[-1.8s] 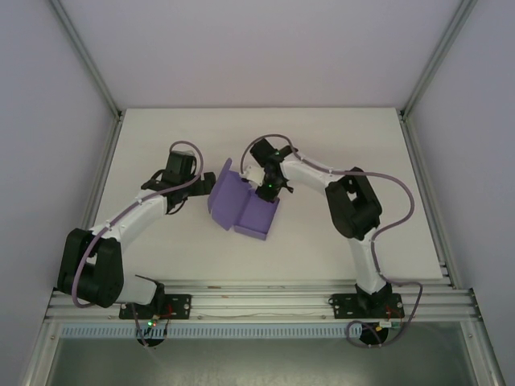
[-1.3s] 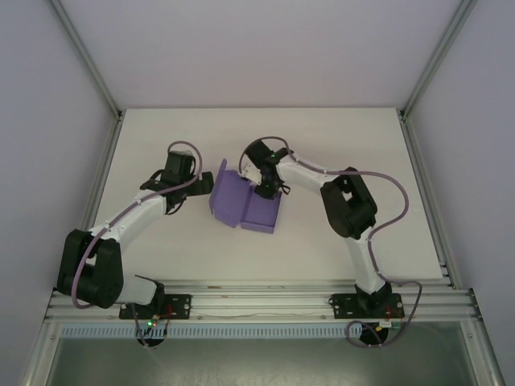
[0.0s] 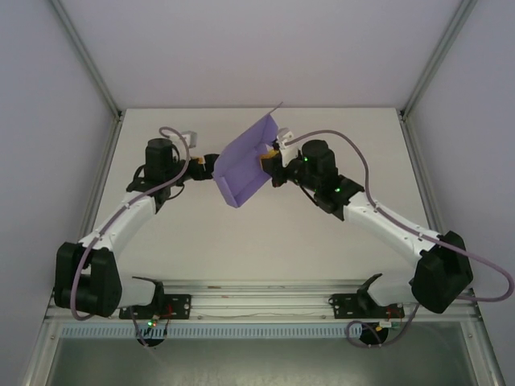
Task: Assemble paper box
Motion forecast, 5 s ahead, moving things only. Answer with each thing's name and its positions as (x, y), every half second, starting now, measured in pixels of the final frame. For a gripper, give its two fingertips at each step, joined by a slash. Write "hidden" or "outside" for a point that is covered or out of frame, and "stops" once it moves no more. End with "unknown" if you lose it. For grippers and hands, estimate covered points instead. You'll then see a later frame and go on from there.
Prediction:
purple paper box: (245, 162) (245, 158) (245, 156) (265, 163) (264, 175) (263, 182) (263, 181) (262, 181) (261, 179) (260, 170) (259, 165)
robot's left gripper: (206, 158)/(227, 160) (231, 158)/(246, 166) (220, 152)/(241, 158) (175, 171)/(201, 166) (179, 173)/(205, 170) (202, 162)/(225, 167) (218, 153)/(236, 165) (237, 157)/(246, 168) (236, 161)/(240, 166) (240, 153)/(240, 153) (242, 145)/(243, 145)
robot's right gripper: (258, 157)/(258, 156) (249, 155)/(250, 155) (249, 150)/(250, 150) (281, 174)/(281, 174) (276, 205)/(285, 203) (273, 183)/(297, 178) (274, 165)/(293, 151) (277, 165)/(289, 153) (279, 158)/(280, 157) (281, 153)/(282, 153) (275, 148)/(276, 148)

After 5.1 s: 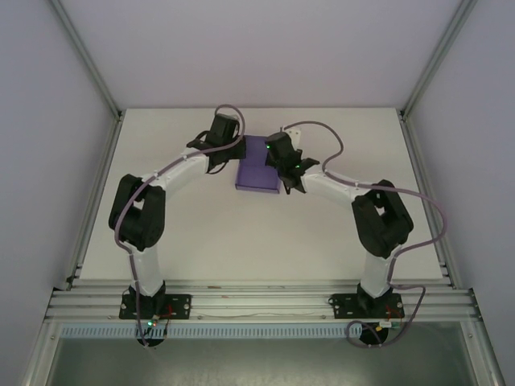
purple paper box: (259, 165) (256, 168) (252, 179) (247, 184) (243, 188) (244, 187) (244, 187) (245, 185) (244, 183) (243, 182) (247, 173)
robot's left gripper: (242, 146)/(243, 146) (244, 158)/(244, 158) (236, 168)/(246, 168) (208, 160)/(236, 156) (215, 174)/(236, 168) (219, 188)/(235, 183) (221, 187)/(236, 183) (226, 183)/(233, 181) (224, 182)/(226, 181) (223, 182)/(225, 181) (216, 158)/(235, 165)
robot's right gripper: (275, 148)/(275, 148) (274, 164)/(274, 164) (271, 171)/(271, 171) (268, 175)/(268, 174) (262, 179)/(262, 179) (259, 200)/(270, 193) (260, 199)/(285, 185) (264, 168)/(286, 170) (252, 174)/(270, 178) (248, 179)/(257, 183) (253, 174)/(259, 179)

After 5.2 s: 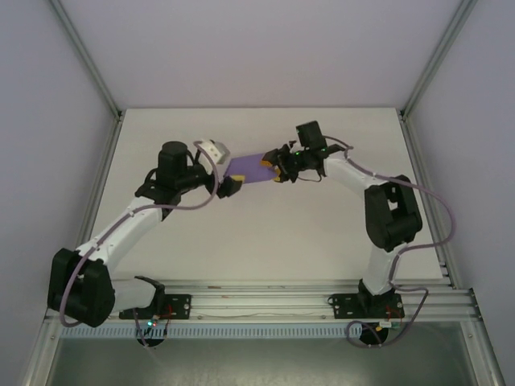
purple paper box: (249, 169) (253, 170) (253, 171) (253, 171) (253, 171) (253, 186) (255, 193) stops
robot's left gripper: (228, 155)/(245, 179) (230, 162)/(237, 193) (232, 163)/(236, 188) (234, 167)/(236, 183) (235, 171)/(237, 183) (234, 185)/(235, 196) (239, 192)/(240, 203) (242, 193)/(243, 203) stops
robot's right gripper: (258, 164)/(264, 172) (260, 164)/(265, 174) (259, 168)/(264, 178) (259, 166)/(264, 176) (253, 162)/(263, 183) (286, 158)/(305, 173) (295, 162)/(320, 154) (278, 188)/(291, 170) (272, 178)/(277, 172) (275, 176)/(276, 176) (275, 176)/(275, 176)

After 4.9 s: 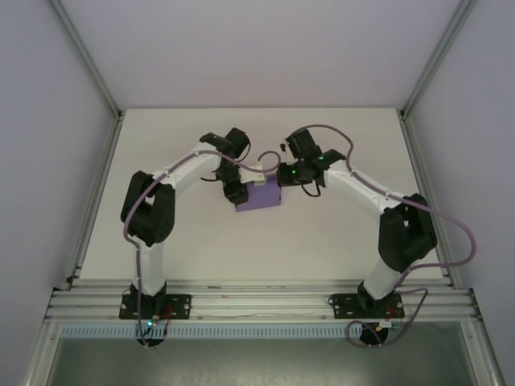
robot's left gripper: (244, 193)/(246, 202) (244, 192)/(246, 202) (234, 171)/(246, 195) (225, 179)/(232, 184) (234, 179)/(234, 179) (233, 183)/(233, 183) (234, 190)/(235, 190) (233, 187)/(234, 188) (234, 187)/(234, 187) (227, 187)/(243, 189) (215, 176)/(236, 175)
robot's right gripper: (275, 177)/(275, 176) (275, 180)/(275, 180) (274, 179)/(274, 179) (272, 180)/(272, 180) (273, 181)/(273, 181) (272, 183)/(272, 183) (273, 184)/(273, 184) (270, 189)/(277, 185) (271, 168)/(284, 165) (272, 181)/(282, 180) (272, 182)/(282, 180)

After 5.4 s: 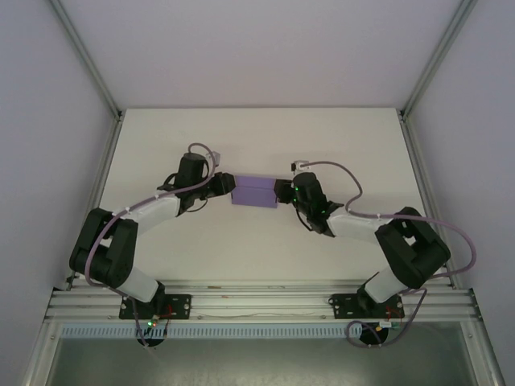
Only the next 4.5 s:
robot's left gripper: (233, 184)/(237, 183) (219, 176)/(242, 175) (172, 179)/(200, 173) (165, 191)/(193, 183) (162, 192)/(191, 184) (162, 191)/(190, 183) (160, 190)/(188, 181) (129, 192)/(157, 182) (144, 181)/(171, 176) (152, 178)/(180, 175)
robot's right gripper: (274, 183)/(279, 182) (264, 175)/(279, 170) (247, 191)/(256, 164) (248, 197)/(248, 172) (254, 193)/(253, 181) (265, 193)/(263, 173) (267, 206)/(266, 177) (336, 176)/(365, 171) (348, 181)/(376, 184) (349, 173)/(377, 177)

